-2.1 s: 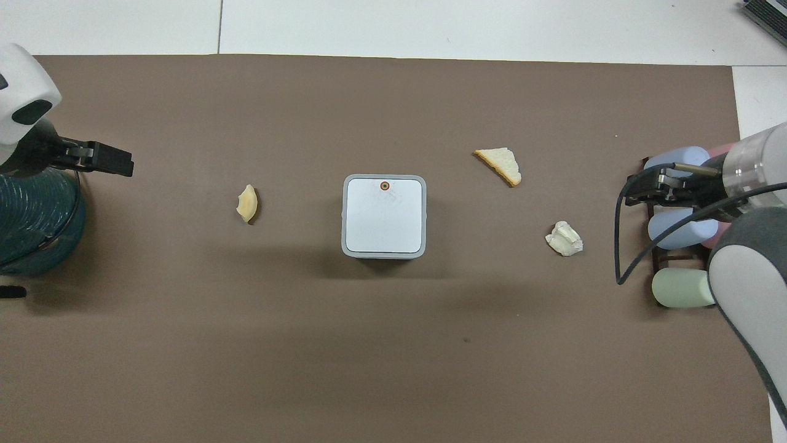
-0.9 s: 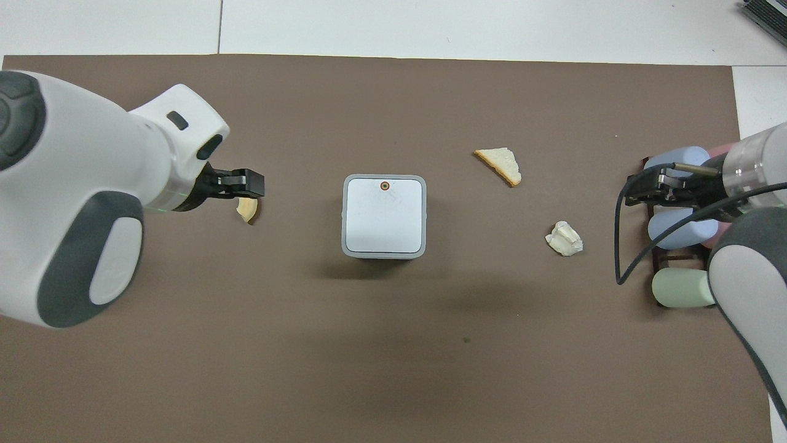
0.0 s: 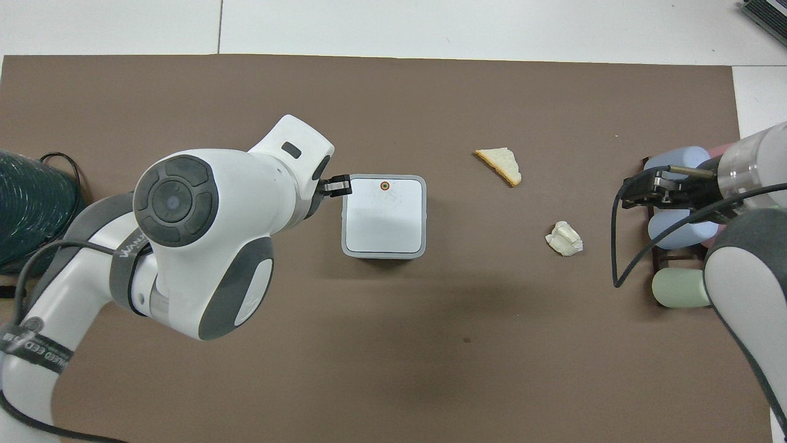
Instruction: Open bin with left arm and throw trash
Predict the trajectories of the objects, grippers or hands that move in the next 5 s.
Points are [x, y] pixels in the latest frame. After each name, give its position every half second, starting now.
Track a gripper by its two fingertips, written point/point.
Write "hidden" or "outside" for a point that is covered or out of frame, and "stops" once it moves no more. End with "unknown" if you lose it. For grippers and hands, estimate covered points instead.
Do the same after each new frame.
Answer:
white bin lid: [384, 215] [384, 215] [384, 215] [384, 215] [384, 215] [384, 217] [384, 238] stops
crumpled white paper: [564, 239] [564, 239] [564, 239] [564, 239] [564, 239] [565, 239] [568, 240] [566, 232] [524, 216] [449, 203] [393, 211]
robot's left gripper: [329, 187]/[325, 187] [352, 172]/[350, 173] [367, 173]/[365, 174] [378, 181]/[377, 181] [383, 182]/[381, 183] [362, 179]/[360, 179] [305, 162]/[303, 163] [262, 156]/[237, 163] [243, 161]/[197, 170] [248, 170]/[213, 176] [253, 176]/[226, 180]
robot's right gripper: [689, 215]/[627, 201] [690, 208]/[627, 208] [692, 208]/[629, 208] [694, 208]/[632, 207] [663, 207]/[608, 206] [615, 219]/[569, 220] [593, 228]/[563, 233] [572, 234]/[571, 234] [545, 200]/[544, 200] [454, 194]/[453, 194] [401, 204]/[396, 202]

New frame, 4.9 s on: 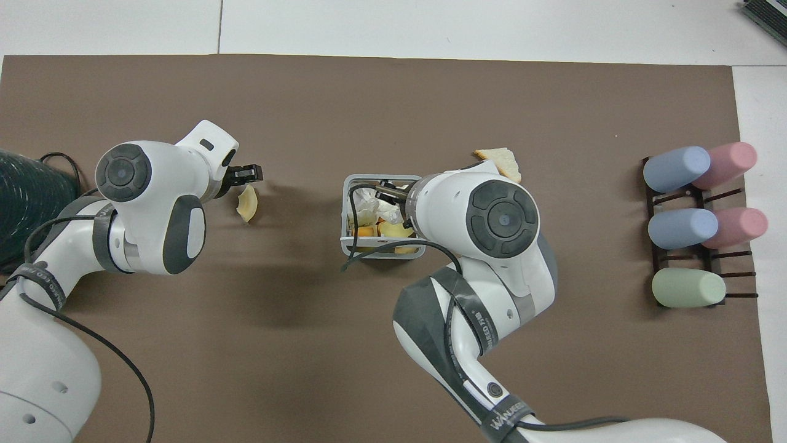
small bread piece: [247, 203] [245, 207] [245, 208] [245, 195] [284, 175] [358, 199] [358, 207] [364, 201] [372, 199] stops
triangular bread slice: [500, 165] [500, 165] [500, 165] [500, 165] [498, 164] [491, 160] [487, 157] [477, 163] [461, 168] [412, 188] [392, 202]
robot's left gripper: [254, 174]/[224, 179] [252, 187]/[231, 191] [247, 190]/[239, 191] [245, 176]/[244, 176] [282, 153]/[281, 154] [357, 178]/[355, 179] [378, 175]/[344, 182] [385, 166]/[341, 175] [349, 143]/[305, 156] [223, 126]/[178, 132] [157, 140]/[108, 141]
robot's right gripper: [403, 201]/[401, 200] [419, 203]/[384, 190] [490, 175]/[451, 180] [528, 158]/[500, 179] [516, 166]/[498, 183] [508, 170]/[502, 175] [505, 171]/[501, 173] [495, 180]/[491, 182] [476, 186]/[472, 188] [413, 210]/[409, 211] [409, 217]/[391, 221]

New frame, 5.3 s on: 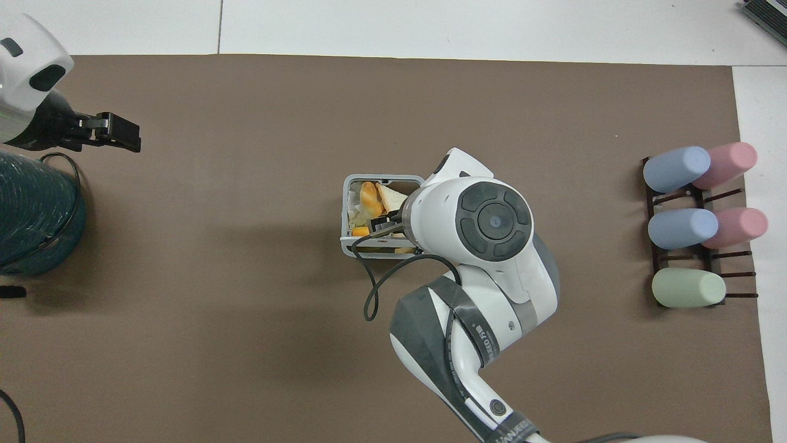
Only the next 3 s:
robot's right gripper: [424, 212]/[385, 221] [501, 180]/[450, 183] [629, 166]/[574, 156] [705, 186]/[644, 170] [711, 213]/[648, 197] [713, 210]/[649, 200] [707, 209]/[642, 200]

